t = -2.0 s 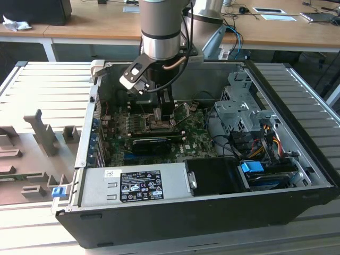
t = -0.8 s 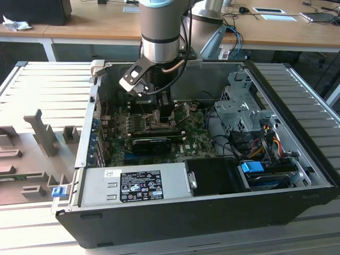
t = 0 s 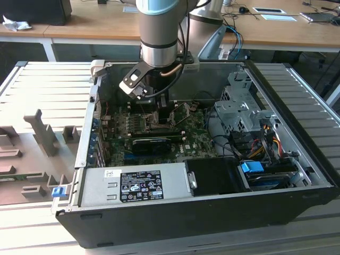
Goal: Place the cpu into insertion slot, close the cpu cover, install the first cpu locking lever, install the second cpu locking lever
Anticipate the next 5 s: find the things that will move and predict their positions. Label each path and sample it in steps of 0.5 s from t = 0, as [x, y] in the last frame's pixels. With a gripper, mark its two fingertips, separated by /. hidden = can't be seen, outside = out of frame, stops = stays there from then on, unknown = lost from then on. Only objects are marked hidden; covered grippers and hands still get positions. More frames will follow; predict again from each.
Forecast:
gripper: [163, 127]/[161, 116] [162, 128]/[160, 117] [161, 127]/[160, 116] [160, 129]/[159, 118] [160, 130]/[159, 119] [160, 131]/[159, 120] [160, 131]/[159, 120] [160, 131]/[159, 120] [160, 132]/[159, 119] [160, 128]/[159, 120] [160, 124]/[160, 123]

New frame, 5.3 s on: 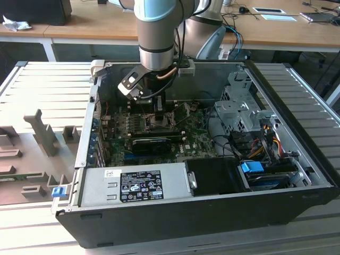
gripper: [160, 124]/[160, 123] [160, 123]/[160, 122] [161, 122]/[161, 122] [164, 122]/[164, 122] [164, 118]/[164, 117] [164, 115]/[164, 115] [165, 114]/[165, 114] [168, 113]/[168, 113] [169, 111]/[169, 111] [172, 111]/[172, 110] [172, 108]/[172, 108]

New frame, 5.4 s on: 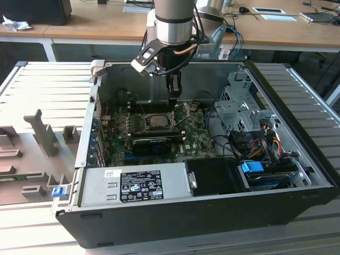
gripper: [173, 108]/[173, 108] [176, 108]/[176, 108] [176, 108]/[176, 108] [177, 108]/[177, 107] [178, 106]/[178, 106] [181, 106]/[181, 105] [183, 105]/[183, 105] [185, 105]/[185, 105] [187, 105]/[187, 105] [188, 105]/[188, 105] [190, 105]/[190, 105]

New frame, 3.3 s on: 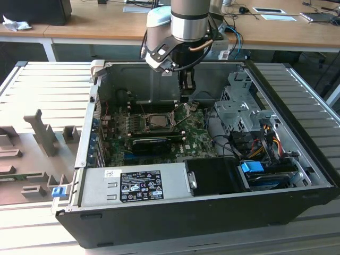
gripper: [185, 105]/[185, 105] [186, 105]/[186, 105] [188, 105]/[188, 105] [189, 105]/[189, 105] [190, 105]/[190, 105] [191, 105]/[191, 105] [193, 105]/[193, 105] [194, 105]/[194, 105] [195, 105]/[195, 104] stops

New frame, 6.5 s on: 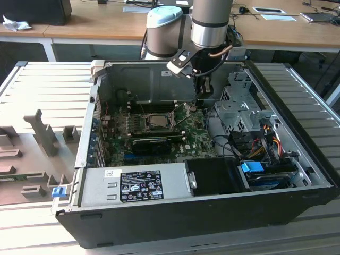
metal CPU socket cover: [181, 114] [181, 114] [181, 114] [181, 114] [179, 114] [178, 114] [177, 113] [174, 113] [172, 113] [166, 116] [159, 121]
gripper: [200, 108]/[200, 108] [200, 111]/[200, 111] [200, 113]/[200, 113] [197, 114]/[197, 114] [194, 114]/[194, 113] [191, 114]/[190, 114] [187, 114]/[187, 114] [183, 114]/[183, 114] [179, 115]/[178, 115] [173, 116]/[173, 116] [169, 120]/[169, 119]

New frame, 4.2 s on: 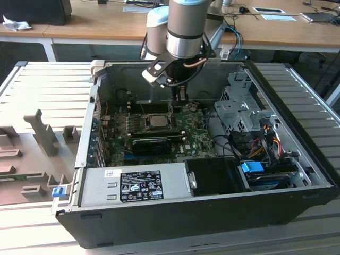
metal CPU socket cover: [171, 113] [164, 118] [159, 121] stops
gripper: [176, 115]/[176, 115] [171, 117]/[171, 117] [168, 120]/[168, 120] [162, 121]/[162, 120] [159, 121]/[159, 121] [158, 120]/[158, 120] [158, 119]/[158, 119] [158, 117]/[158, 117] [159, 114]/[159, 114] [159, 112]/[159, 112] [159, 109]/[159, 109]

